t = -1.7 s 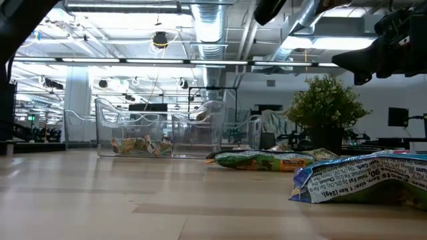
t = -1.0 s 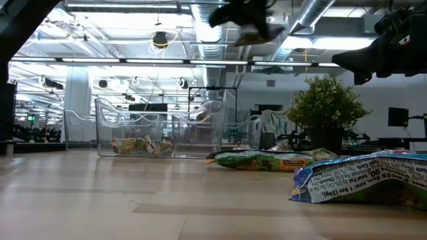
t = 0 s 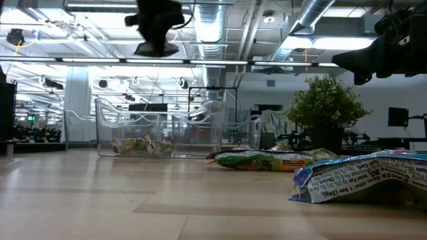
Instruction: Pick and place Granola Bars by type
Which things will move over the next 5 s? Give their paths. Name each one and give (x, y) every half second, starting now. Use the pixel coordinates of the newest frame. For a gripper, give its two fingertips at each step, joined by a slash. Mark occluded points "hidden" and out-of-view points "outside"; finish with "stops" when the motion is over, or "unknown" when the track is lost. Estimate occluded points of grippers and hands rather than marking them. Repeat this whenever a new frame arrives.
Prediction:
blue granola bar: (156, 49) (126, 73) (113, 87) (111, 100) (104, 107) (101, 111) (104, 120) (105, 132) (105, 143) stops
robot's left gripper: (158, 56)/(160, 56) (129, 79)/(131, 79) (114, 89)/(117, 89) (110, 109)/(113, 110) (102, 112)/(105, 113) (98, 113)/(101, 114) (102, 124)/(105, 124) (104, 125)/(108, 126) (102, 125)/(111, 126) (120, 118)/(128, 119) (152, 96)/(159, 96)

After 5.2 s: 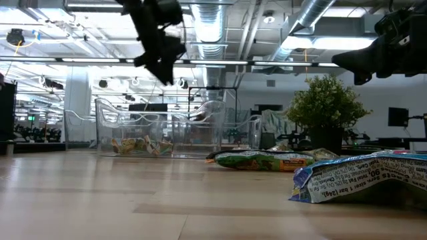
green and orange granola bar: (265, 160) (265, 160) (265, 160) (265, 160) (265, 160) (265, 160) (265, 160) (264, 161) (268, 154) (273, 123) (265, 99)
robot's left gripper: (167, 86)/(172, 85) (203, 53)/(203, 49) (225, 52)/(220, 46) (248, 91)/(243, 88) (258, 128)/(257, 127) (259, 132)/(258, 133) (254, 152)/(253, 156) (250, 170)/(248, 175) (248, 172)/(247, 174) (265, 114)/(265, 114) (265, 46)/(266, 44)

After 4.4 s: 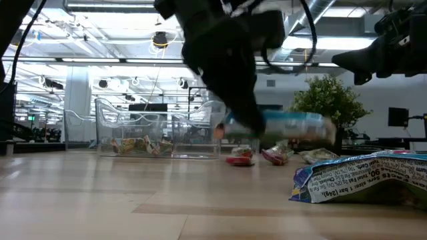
green and orange granola bar: (275, 128) (267, 104) (258, 80) (246, 63) (216, 73) (191, 83) (184, 98) (180, 125) (176, 137) (176, 141) (175, 147)
robot's left gripper: (261, 132)/(261, 132) (267, 57)/(268, 55) (261, 39)/(262, 36) (239, 69)/(241, 68) (203, 81)/(206, 80) (189, 85)/(192, 84) (181, 100)/(184, 99) (178, 128)/(181, 127) (174, 141)/(177, 140) (173, 142)/(180, 140) (182, 135)/(191, 132)

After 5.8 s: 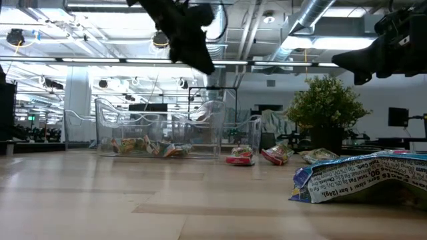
blue granola bar with white label: (375, 179) (375, 179) (375, 179) (375, 179) (375, 179) (375, 179) (375, 179) (375, 180) (376, 180) (377, 169) (365, 82)
robot's left gripper: (211, 74)/(214, 72) (221, 42)/(214, 41) (228, 41)/(218, 38) (275, 31)/(258, 24) (342, 28)/(328, 19) (379, 60)/(370, 46) (398, 130)/(392, 150) (383, 170)/(370, 197) (371, 192)/(362, 219) (368, 196)/(366, 206) (340, 90)/(339, 88)

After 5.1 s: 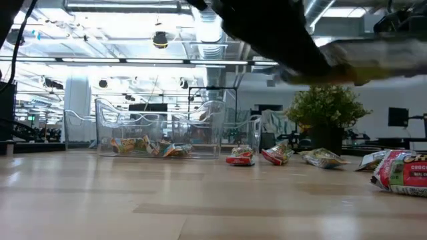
blue granola bar with white label: (362, 61) (284, 41) (225, 50) (185, 57) (152, 64) (131, 64) (129, 68) (133, 85) (135, 101) (130, 107) (126, 121)
robot's left gripper: (326, 77)/(325, 74) (262, 51)/(261, 47) (214, 54)/(216, 52) (176, 59)/(179, 59) (143, 65)/(146, 65) (124, 63)/(129, 64) (122, 65)/(127, 65) (127, 83)/(131, 84) (128, 98)/(132, 99) (124, 108)/(128, 109) (112, 123)/(117, 124)

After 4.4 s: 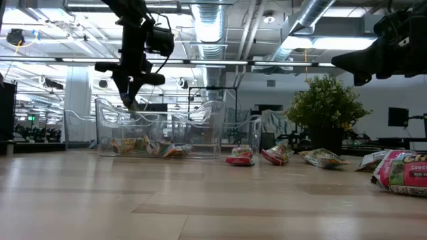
blue granola bar with white label: (131, 105) (127, 118) (123, 132) (120, 140) stops
robot's left gripper: (124, 102)/(129, 103) (114, 123)/(119, 123) (114, 123)/(119, 124) (113, 123)/(122, 124) (121, 115)/(130, 115) (148, 77)/(154, 75) (171, 22)/(172, 17) (145, 26)/(142, 18) (118, 29)/(112, 20) (108, 31)/(100, 22) (115, 52)/(110, 46)

